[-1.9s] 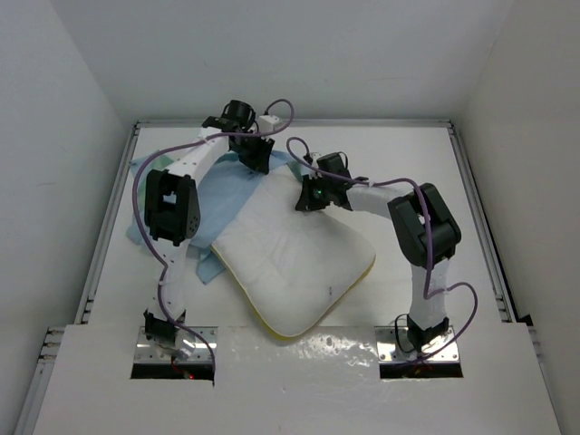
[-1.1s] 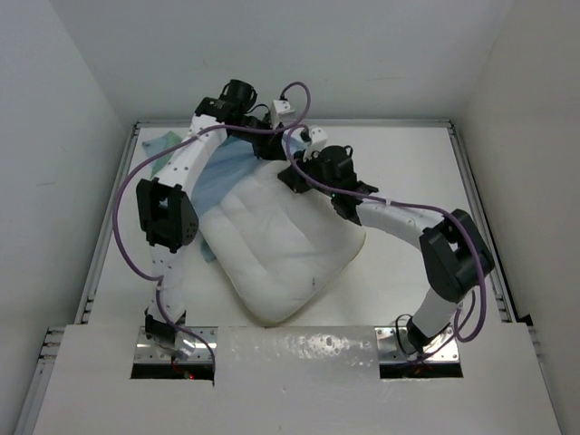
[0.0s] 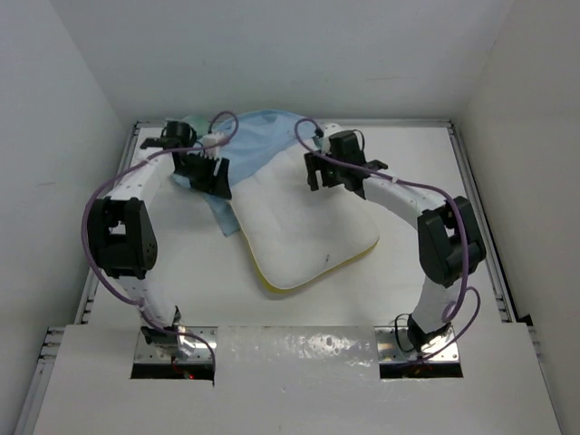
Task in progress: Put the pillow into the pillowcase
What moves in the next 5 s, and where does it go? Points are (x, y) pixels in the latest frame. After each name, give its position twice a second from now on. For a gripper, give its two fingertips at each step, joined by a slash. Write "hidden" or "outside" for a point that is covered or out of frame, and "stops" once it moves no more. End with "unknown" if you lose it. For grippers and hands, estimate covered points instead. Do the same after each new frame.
white pillow with yellow edge: (299, 217) (299, 216) (295, 208) (281, 177) (282, 191) (292, 190) (290, 191) (290, 193) (289, 210) (286, 242) (280, 238)
blue and green pillowcase: (245, 154) (254, 154) (253, 151) (248, 141) (237, 147) (226, 161) (225, 159) (225, 159) (232, 164) (245, 181) (245, 179)
robot's left gripper: (218, 193)/(230, 197) (211, 218)/(231, 211) (230, 212)/(231, 211) (237, 213)/(238, 214) (235, 220)/(239, 231) (238, 130)/(246, 136) (264, 127)/(279, 137) (263, 128)/(277, 138) (284, 143)/(285, 144) (300, 167)/(300, 168) (306, 157)/(306, 158)
robot's right gripper: (307, 181)/(330, 173) (252, 224)/(275, 202) (256, 217)/(257, 216) (248, 135)/(248, 135) (240, 192)/(252, 189) (282, 137)/(302, 135) (297, 158)/(321, 159) (297, 161)/(321, 164) (309, 189)/(310, 189) (303, 207)/(317, 206) (290, 190)/(291, 189)

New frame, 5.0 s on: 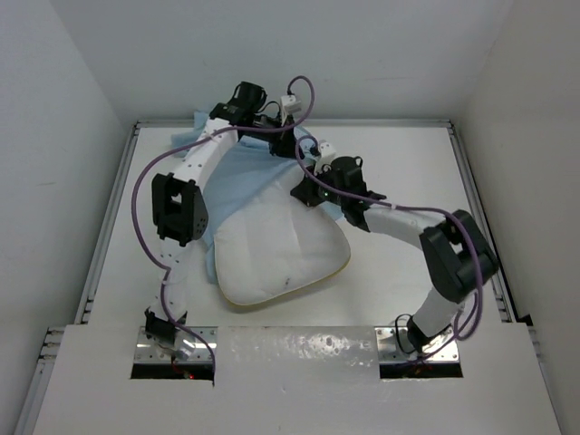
white pillow with yellow edge: (280, 239) (282, 219) (282, 217) (282, 217) (282, 217) (278, 206) hidden hidden hidden hidden hidden
blue and green pillowcase: (245, 179) (258, 163) (272, 161) (273, 161) (271, 161) (271, 152) (262, 88) (237, 120) (280, 106) (273, 95) (286, 101)
robot's left gripper: (306, 157)/(306, 157) (307, 183)/(307, 184) (257, 163)/(265, 179) (197, 220)/(215, 223) (216, 236)/(220, 237) (215, 201)/(216, 202) outside/(140, 0) outside outside outside outside
robot's right gripper: (292, 191)/(293, 191) (302, 176)/(303, 176) (311, 172)/(320, 168) (344, 177)/(367, 177) (341, 203)/(360, 201) (347, 208)/(348, 208) outside outside (403, 0)/(404, 0) outside outside

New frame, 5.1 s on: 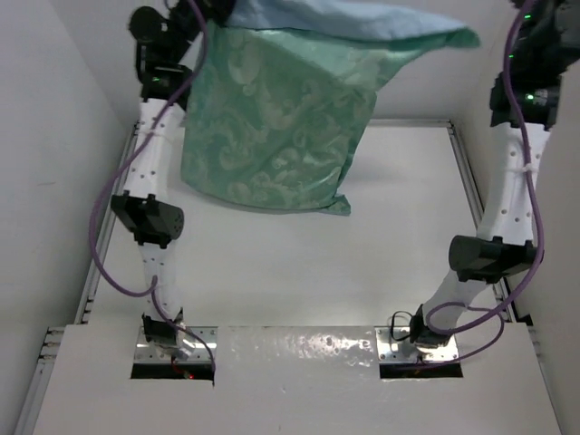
blue and green pillowcase: (288, 101) (279, 107) (279, 137) (284, 155) (291, 156) (317, 144) (352, 168) (359, 172) (359, 171) (358, 169) (294, 129)
robot's left gripper: outside outside outside outside/(265, 1) outside/(273, 11) (264, 72)/(282, 100) (308, 174)/(315, 199) (308, 191)/(309, 192) (286, 169)/(287, 191) (317, 198)/(318, 207) (195, 65)/(196, 65)
robot's right gripper: outside outside (304, 79)/(333, 73) (256, 58)/(289, 18) (246, 34)/(247, 33) (345, 22)/(346, 22) (336, 33)/(336, 33) (339, 42)/(340, 42) (335, 40)/(336, 40) (331, 44)/(332, 44) (356, 20)/(357, 20)

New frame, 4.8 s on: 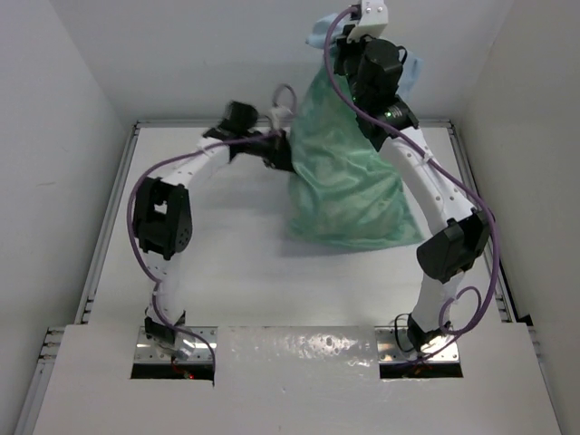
white pillow with yellow edge: hidden hidden hidden (290, 213) (290, 213) (277, 218) (268, 215) (264, 209) (274, 218) (275, 226) (271, 231)
blue and green pillowcase: (353, 159) (220, 92) (263, 178) (278, 210) (278, 219) (260, 223) (254, 224) (254, 222) (256, 227) (250, 231) (245, 232)
robot's left gripper: (299, 167)/(299, 168) (140, 21)/(142, 22) (153, 147)/(156, 152) (158, 161)/(171, 172) (262, 134)/(281, 156) (298, 182)/(316, 201) (298, 193)/(299, 194) (297, 183)/(298, 184) (305, 175)/(306, 176) (302, 186)/(312, 205) (314, 209)/(326, 233)
robot's right gripper: (341, 37)/(342, 37) (346, 41)/(346, 41) (346, 178)/(376, 163) (372, 176)/(374, 176) (352, 210)/(357, 211) (320, 217)/(326, 218) (332, 223)/(338, 224) (309, 211)/(325, 213) (317, 212)/(318, 212) (329, 208)/(330, 208) (359, 206)/(371, 214)

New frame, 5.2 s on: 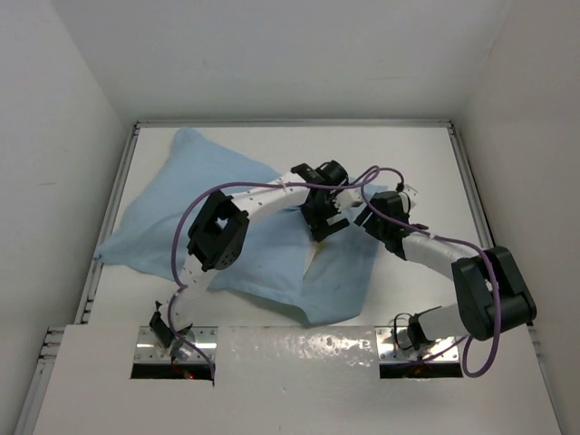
white pillow with yellow edge: (270, 233) (261, 210) (265, 208) (269, 205) (275, 201) (270, 213) (272, 215) (275, 211) (275, 209) (275, 209) (282, 196)
blue and green pillowcase: (245, 232) (246, 219) (245, 219) (249, 218) (255, 214) (264, 219) (245, 209) (253, 203) (256, 201) (259, 201) (265, 191)
robot's left gripper: (308, 216)/(320, 242) (307, 203)/(309, 205) (309, 183)/(310, 185) (314, 179)/(315, 181) (319, 175)/(320, 177) (298, 183)/(299, 185) (308, 216)/(309, 219) (315, 182)/(328, 199) (289, 146)/(297, 154) (240, 199)/(257, 216) (262, 204)/(263, 204)
robot's right gripper: (358, 218)/(375, 229) (351, 217)/(364, 223) (301, 200)/(317, 205) (313, 193)/(327, 196) (307, 182)/(322, 189) (363, 188)/(364, 188) (340, 210)/(341, 210) (338, 179)/(345, 179) (355, 182)/(360, 182) (322, 212)/(329, 214) (329, 228)/(330, 228)

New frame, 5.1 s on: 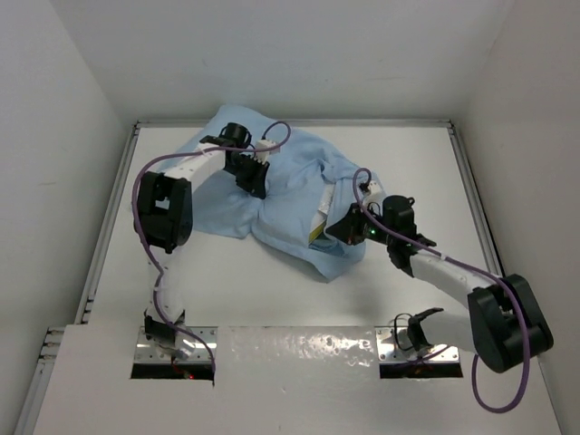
blue and green pillowcase: (266, 189) (279, 182) (273, 183) (276, 181) (280, 175) (310, 147) (382, 215) (358, 196) (320, 159) stops
robot's left gripper: (263, 196)/(264, 197) (270, 193)/(274, 196) (190, 115)/(192, 115) (147, 174)/(170, 171) (178, 180)/(178, 180) (3, 49)/(5, 50) (150, 76)/(159, 94) (238, 150)/(236, 144) outside (185, 157)/(201, 172) (192, 146)/(213, 153)
robot's right gripper: (326, 230)/(326, 230) (333, 135)/(338, 138) (364, 187)/(367, 186) (342, 263)/(371, 254) (348, 249)/(348, 249) (443, 96)/(444, 96) (453, 117)/(454, 117) (352, 90)/(353, 90) (348, 108)/(349, 108) (352, 108)/(353, 108) (356, 116)/(357, 116)

